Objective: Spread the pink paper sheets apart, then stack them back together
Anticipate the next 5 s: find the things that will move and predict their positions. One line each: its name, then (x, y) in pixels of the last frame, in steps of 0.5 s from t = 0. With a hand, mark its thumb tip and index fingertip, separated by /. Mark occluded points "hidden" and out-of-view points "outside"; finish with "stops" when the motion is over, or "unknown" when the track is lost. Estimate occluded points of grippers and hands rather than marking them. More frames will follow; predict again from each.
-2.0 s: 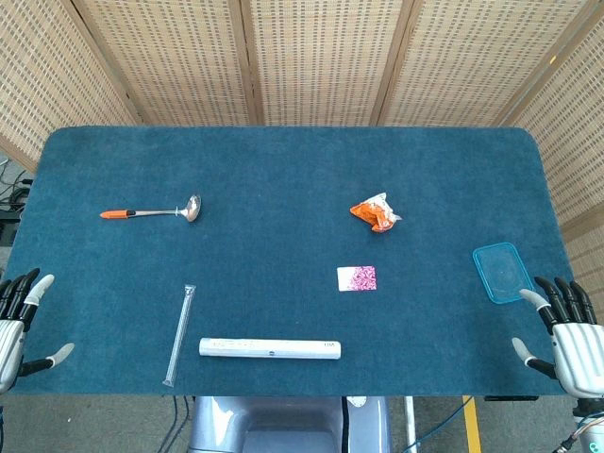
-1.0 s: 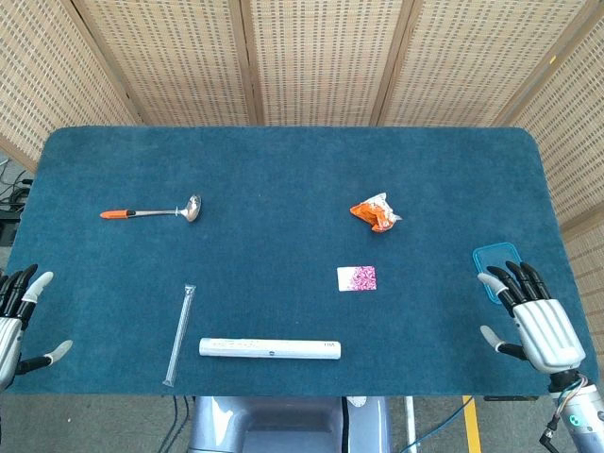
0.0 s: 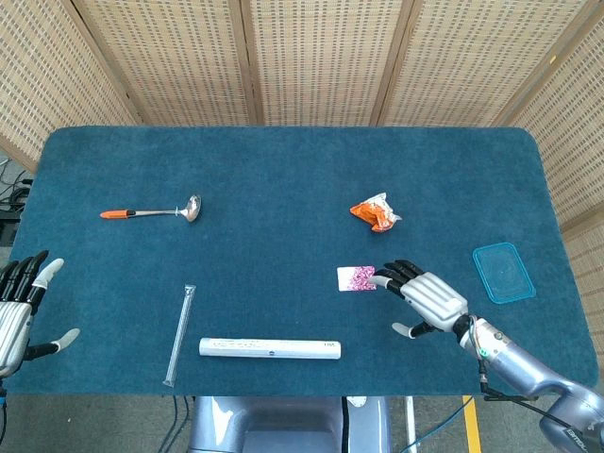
pink patterned paper sheet: (357, 278) (357, 278) (357, 278) (357, 278) (358, 278) (375, 271) (387, 268) (389, 268) stops
pink patterned paper sheet: (357, 278) (357, 278) (357, 278) (357, 278) (357, 278) (367, 275) stops
right robot hand: (394, 326)/(370, 279) (379, 324)/(354, 281) (378, 322)/(354, 283) (376, 320)/(352, 283) (376, 319)/(353, 283) (392, 314)/(368, 278) (408, 308)/(388, 271) (415, 303)/(395, 266) (410, 303)/(389, 265) (410, 304)/(391, 268) (421, 304)/(402, 265)

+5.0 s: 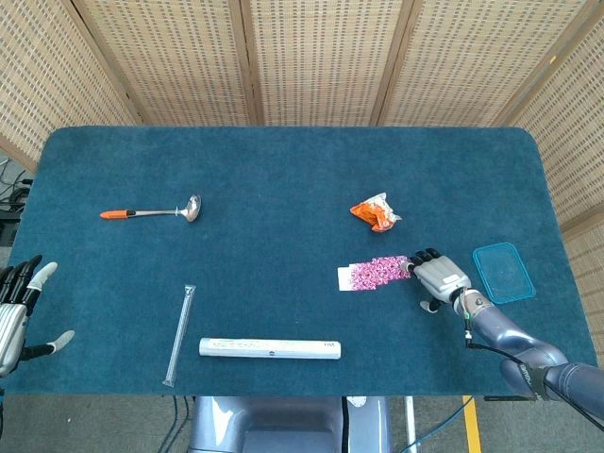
pink patterned paper sheet: (369, 274) (369, 274) (369, 274) (369, 274) (369, 274) (369, 274) (369, 274) (371, 282) (375, 294) (376, 307) (376, 310)
right robot hand: (421, 304)/(402, 265) (408, 302)/(388, 264) (398, 307)/(376, 271) (412, 307)/(391, 270) (413, 306)/(392, 269) (392, 308)/(370, 273) (386, 312)/(363, 278) (391, 321)/(366, 285) (396, 333)/(370, 298) (397, 344)/(369, 308) (393, 332)/(363, 293)

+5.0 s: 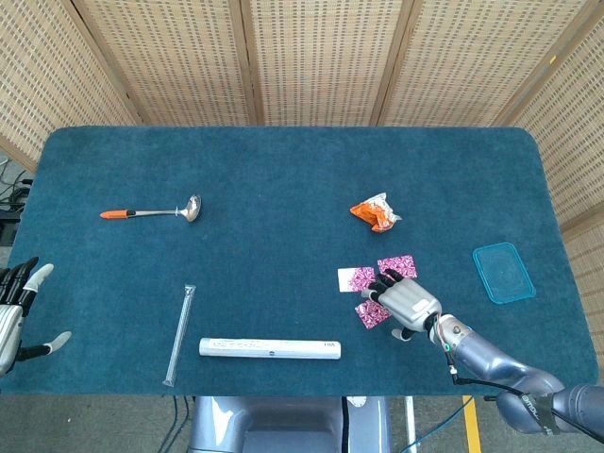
left robot hand: (70, 333)/(52, 265) (68, 332)/(50, 264) (62, 333)/(42, 265) (61, 334)/(40, 267) (58, 336)/(37, 268) (54, 337)/(32, 269) stops
right robot hand: (393, 332)/(363, 293) (387, 299)/(373, 270) (377, 294)/(363, 267) (371, 291)/(359, 262) (367, 291)/(355, 263) (366, 292)/(354, 265) (365, 293)/(353, 265) (363, 287)/(351, 261) (362, 285)/(349, 260) (366, 287)/(353, 261) (367, 286)/(355, 261)

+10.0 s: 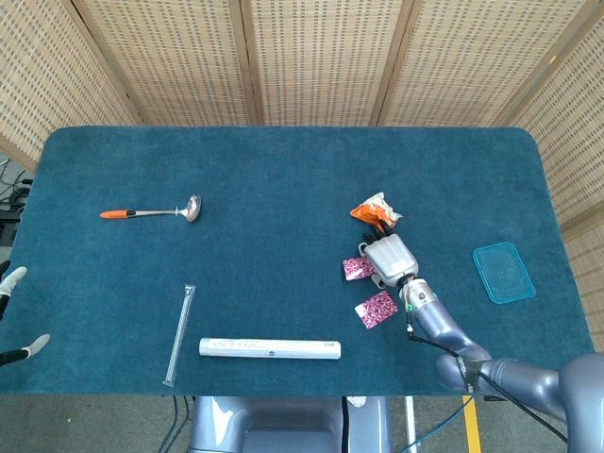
pink patterned paper sheet: (362, 267) (385, 268) (394, 269) stops
right robot hand: (373, 277)/(362, 255) (397, 277)/(386, 254) (406, 280)/(394, 255) (409, 279)/(397, 253) (408, 283)/(393, 251) (400, 302)/(384, 269) (395, 318)/(377, 288) (388, 324)/(370, 295) (383, 323)/(364, 295) stops

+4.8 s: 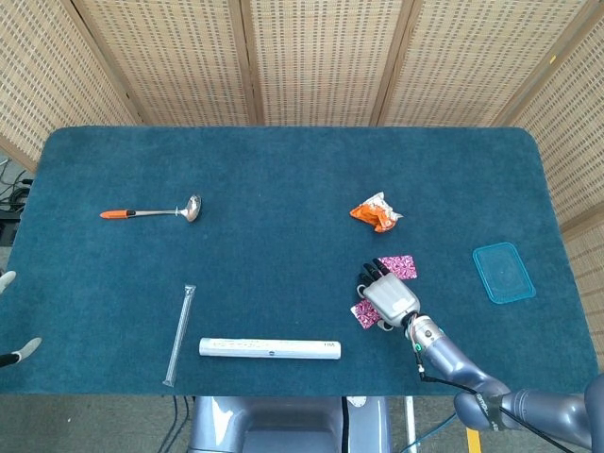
pink patterned paper sheet: (372, 309) (372, 309) (372, 309) (373, 308) (374, 307) (377, 282) (386, 269) (391, 265) stops
right robot hand: (378, 323)/(361, 294) (380, 323)/(361, 295) (380, 323)/(362, 295) (380, 322)/(363, 295) (379, 320)/(364, 293) (380, 296)/(369, 268) (389, 281)/(380, 254) (396, 277)/(387, 249) (401, 276)/(390, 247) (408, 270)/(397, 240) (426, 269)/(420, 240)

